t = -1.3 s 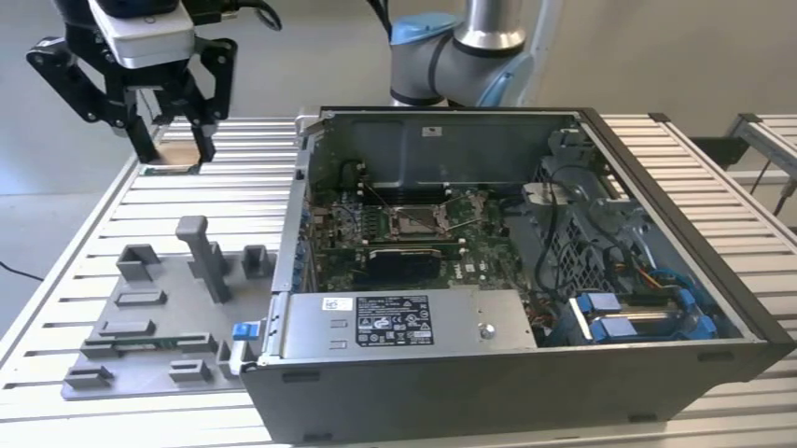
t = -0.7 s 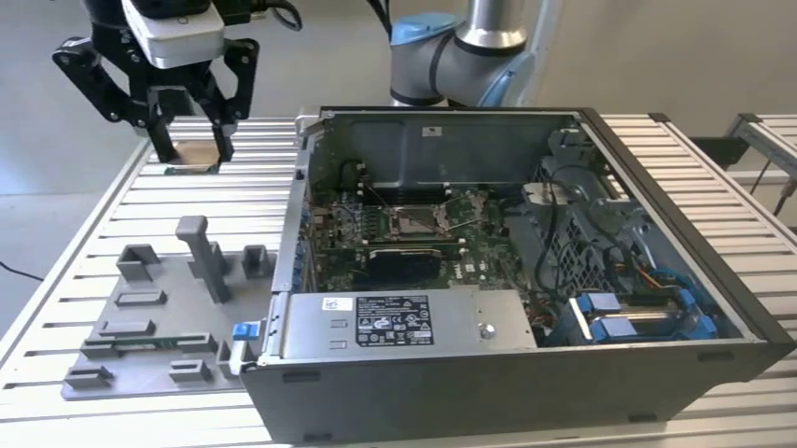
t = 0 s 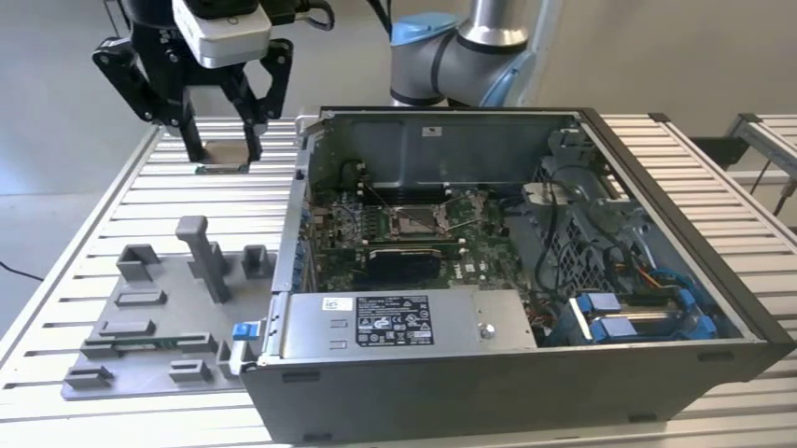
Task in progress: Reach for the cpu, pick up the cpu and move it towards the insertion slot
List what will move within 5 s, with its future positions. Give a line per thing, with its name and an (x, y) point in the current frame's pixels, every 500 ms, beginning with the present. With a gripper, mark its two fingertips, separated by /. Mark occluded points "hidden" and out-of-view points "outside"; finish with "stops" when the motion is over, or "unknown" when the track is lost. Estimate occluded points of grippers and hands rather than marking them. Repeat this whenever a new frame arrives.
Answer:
square CPU chip: (223, 156) (241, 156) (258, 155) (274, 155) (289, 154) (311, 154) (335, 153) (358, 153) (382, 152) (398, 152) (408, 151)
gripper: (234, 161)/(234, 161) (251, 161)/(251, 161) (267, 161)/(267, 161) (283, 162)/(283, 162) (298, 162)/(298, 162) (315, 162)/(315, 162) (339, 162)/(339, 162) (362, 162)/(362, 162) (385, 163)/(385, 163) (405, 163)/(405, 163) (422, 163)/(422, 163)

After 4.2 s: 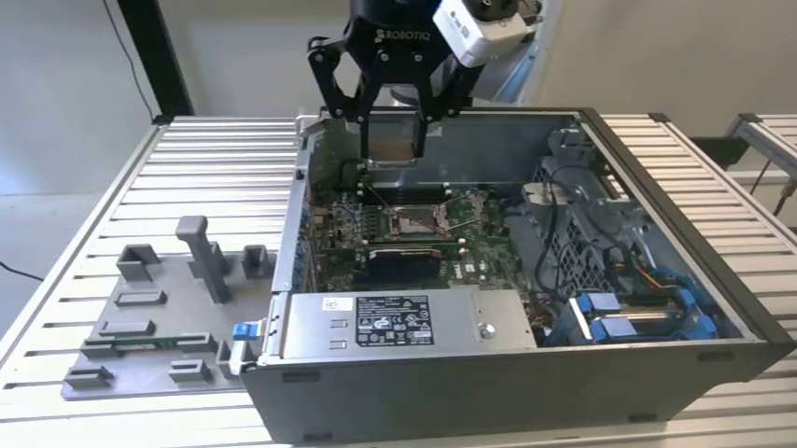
square CPU chip: (391, 152) (402, 152) (413, 151) (424, 151) (435, 151) (434, 148) (434, 137) (436, 128) (436, 121) (433, 115) (431, 111)
gripper: (393, 163)/(393, 163) (413, 163)/(413, 163) (428, 163)/(428, 163) (435, 163)/(435, 163) (435, 163)/(435, 163) (435, 159)/(435, 159) (433, 148)/(433, 148) (438, 140)/(438, 140) (437, 131)/(437, 131) (433, 123)/(433, 123) (430, 116)/(430, 116)

